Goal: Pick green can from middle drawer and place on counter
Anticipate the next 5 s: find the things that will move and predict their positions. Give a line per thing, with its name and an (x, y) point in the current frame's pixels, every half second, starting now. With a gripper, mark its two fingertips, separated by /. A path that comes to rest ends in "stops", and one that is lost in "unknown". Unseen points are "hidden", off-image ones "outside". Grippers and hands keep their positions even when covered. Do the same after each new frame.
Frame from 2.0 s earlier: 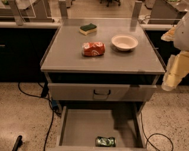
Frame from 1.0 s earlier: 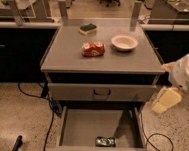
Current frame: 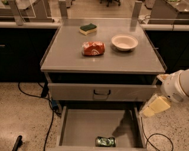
robot gripper: (141, 115)/(157, 77) (133, 123)/(150, 87) (118, 138)/(137, 106) (111, 143)/(129, 112) (110, 142)/(128, 112) (108, 141)/(126, 112) (104, 139)/(120, 114) (104, 141)/(120, 116) (103, 142)/(118, 116) (101, 141)/(116, 117) (99, 142)/(115, 119)

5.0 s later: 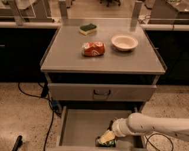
green can: (106, 142) (106, 142) (106, 142) (106, 142) (107, 141) (108, 139) (107, 139) (108, 134) (116, 132) (115, 131) (113, 127)
robot gripper: (99, 142)/(115, 119) (97, 146)/(112, 123) (95, 147)/(110, 124) (96, 147)/(110, 126) (98, 143)/(107, 128) (99, 140)/(106, 130) (98, 140)/(106, 129) (99, 134)/(105, 124) (107, 132)/(113, 121) (107, 132)/(112, 120) (104, 130)/(109, 116)

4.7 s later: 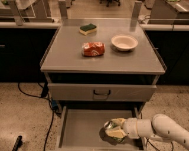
green can: (114, 131) (113, 124) (113, 116) (115, 107) (117, 99) (120, 69) (121, 58) (119, 56) (118, 48) (119, 40) (124, 42)
robot gripper: (106, 132)/(111, 120) (103, 129)/(108, 114) (103, 123)/(109, 106) (103, 115)/(110, 97) (104, 107)/(112, 87) (106, 79)/(113, 58) (106, 69)/(113, 46) (105, 68)/(111, 45) (105, 60)/(111, 36) (108, 50)/(114, 28) (113, 49)/(120, 30)

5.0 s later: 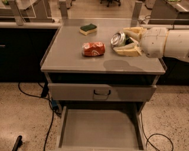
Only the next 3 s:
green can: (124, 42) (126, 46) (127, 49) (128, 51) (128, 52) (124, 54) (112, 60)
robot gripper: (113, 49)/(120, 30) (116, 51)/(123, 34) (117, 53)/(125, 37) (117, 54)/(126, 39) (118, 55)/(126, 40) (117, 59)/(129, 38) (117, 69)/(137, 31)

